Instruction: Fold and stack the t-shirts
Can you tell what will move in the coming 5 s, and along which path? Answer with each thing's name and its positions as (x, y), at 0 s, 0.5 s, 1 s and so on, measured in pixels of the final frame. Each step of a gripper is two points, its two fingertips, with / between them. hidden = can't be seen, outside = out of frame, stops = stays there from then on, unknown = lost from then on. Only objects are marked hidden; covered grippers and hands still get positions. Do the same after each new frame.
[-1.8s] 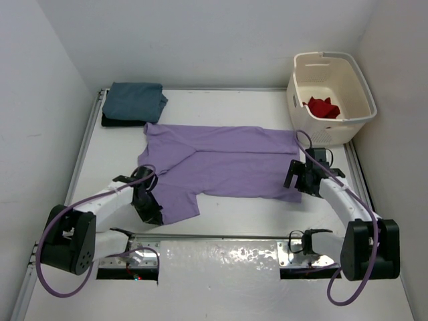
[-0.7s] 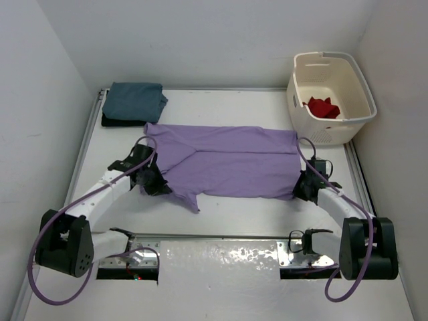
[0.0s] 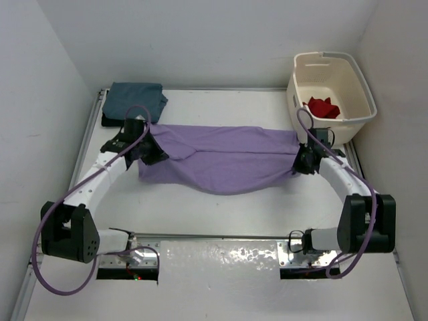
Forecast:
purple t-shirt: (219, 158) (218, 150) (218, 148) (219, 147) (219, 147) (219, 147) (219, 146) (222, 146) (233, 152) (240, 159) (229, 165)
robot's left gripper: (167, 157)/(168, 156) (163, 132)/(163, 132) (166, 121)/(167, 121) (159, 127)/(177, 116) (164, 144)/(182, 134) (165, 154)/(183, 144) (164, 154)/(182, 143) (163, 153)/(181, 142) (169, 138)/(187, 128) (206, 122)/(225, 117) (208, 112)/(226, 107)
robot's right gripper: (294, 169)/(294, 169) (296, 150)/(297, 150) (298, 147)/(299, 147) (289, 139)/(307, 145) (268, 145)/(290, 149) (259, 154)/(279, 157) (257, 127)/(277, 129) (263, 135)/(284, 136) (264, 159)/(286, 160) (235, 218)/(255, 210) (201, 240)/(214, 225)

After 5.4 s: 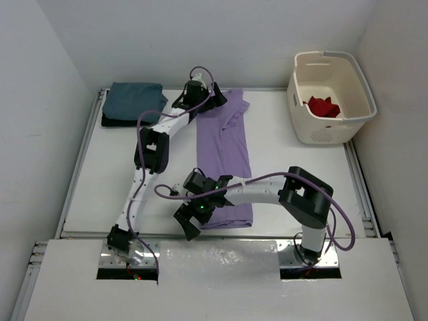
robot's left gripper: (210, 105)/(225, 100) (203, 94)/(219, 88) (183, 114)/(203, 109) (186, 207)/(206, 202) (203, 197)/(224, 193) (219, 181)/(239, 179) (220, 182)/(240, 180) stops
robot's right gripper: (188, 238)/(199, 221) (201, 197)/(217, 180) (241, 217)/(258, 203) (246, 222)/(257, 213) (251, 218)/(251, 217) (255, 219)/(255, 219) (255, 224)/(262, 219) (252, 222)/(258, 215) (250, 217)/(255, 212) (251, 215)/(251, 214) (257, 222)/(258, 221)

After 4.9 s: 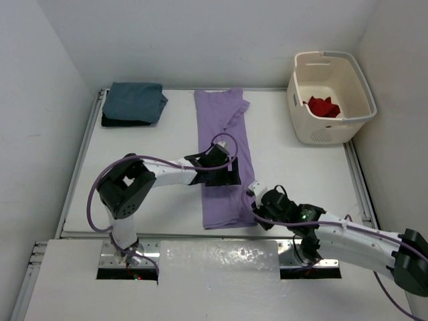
purple t-shirt: (227, 159) (227, 159) (227, 159) (227, 159) (227, 159) (227, 159) (227, 159) (226, 149) (225, 137) (225, 134) (224, 132)
robot's left gripper: (221, 184)/(240, 183) (222, 184)/(240, 183) (222, 184)/(241, 184) (209, 171)/(231, 170) (191, 219)/(211, 216) (201, 225)/(211, 224) (208, 227)/(209, 227) (218, 201)/(219, 201) (208, 153)/(209, 153) (205, 134)/(206, 133) (205, 128)/(205, 128)
robot's right gripper: (254, 219)/(255, 219) (263, 222)/(263, 222) (264, 229)/(273, 223) (251, 218)/(273, 210) (250, 221)/(265, 219) (254, 220)/(258, 219) (256, 221)/(256, 221) (254, 201)/(255, 201) (250, 156)/(250, 156) (240, 132)/(241, 132) (244, 125)/(244, 125)

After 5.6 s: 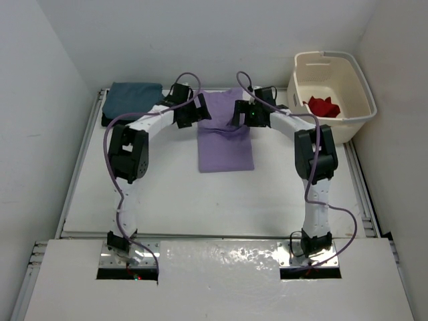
purple t-shirt: (224, 130) (224, 130) (224, 130) (224, 130) (224, 130) (224, 130) (226, 135) (230, 155) (229, 158) (228, 156) (227, 150)
robot's left gripper: (193, 125)/(211, 118) (187, 133)/(206, 125) (183, 145)/(202, 137) (183, 164)/(203, 158) (195, 173)/(206, 169) (204, 172)/(207, 171) (206, 174)/(207, 174) (207, 187)/(208, 187) (208, 167)/(209, 167) (204, 137)/(205, 137) (204, 124)/(205, 124)
robot's right gripper: (233, 124)/(251, 124) (227, 132)/(245, 132) (213, 119)/(230, 119) (230, 132)/(250, 130) (244, 168)/(262, 169) (244, 165)/(254, 166) (251, 170)/(251, 171) (260, 192)/(261, 192) (259, 175)/(260, 175) (258, 148)/(259, 148) (256, 131)/(256, 131)

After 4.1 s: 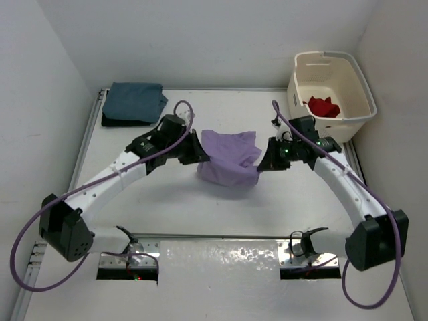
purple t-shirt: (229, 158) (227, 155) (227, 149) (229, 147) (229, 147) (229, 147) (231, 147) (224, 139) (189, 114) (148, 99) (147, 97)
robot's left gripper: (208, 159)/(209, 158) (204, 132)/(205, 132) (206, 123)/(206, 122) (207, 123)/(216, 119) (196, 131)/(214, 125) (203, 147)/(216, 145) (216, 145)/(217, 144) (214, 138)/(216, 138) (182, 101)/(184, 102) (142, 87)/(143, 87) (141, 82)/(143, 82)
robot's right gripper: (258, 168)/(259, 168) (258, 143)/(258, 143) (255, 129)/(255, 130) (255, 126)/(258, 127) (251, 122)/(270, 127) (258, 140)/(278, 144) (261, 143)/(282, 145) (262, 145)/(283, 146) (263, 147)/(283, 148) (263, 148)/(284, 149) (262, 150)/(282, 151)

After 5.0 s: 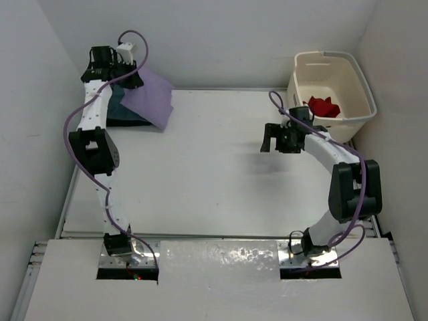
purple t-shirt: (147, 98) (143, 93) (138, 97) stops
red t-shirt: (322, 108) (322, 108) (322, 108) (322, 108) (322, 108) (322, 108) (322, 108) (322, 108) (322, 108) (321, 105) (314, 64)
robot's left gripper: (141, 82)/(142, 83) (138, 75)/(140, 75) (123, 85)/(125, 85) (106, 86)/(125, 85) (90, 56)/(111, 51) (131, 96)/(146, 91) (120, 88)/(136, 81) (97, 39)/(122, 33) (132, 89)/(155, 84) (127, 93)/(150, 86) (131, 101)/(153, 94)
robot's right gripper: (262, 150)/(283, 151) (262, 148)/(282, 149) (261, 147)/(282, 149) (261, 148)/(282, 151) (261, 143)/(282, 144) (263, 146)/(284, 148) (266, 131)/(288, 132) (312, 69)/(336, 77) (313, 100)/(332, 108) (320, 102)/(320, 102) (327, 8)/(328, 8)

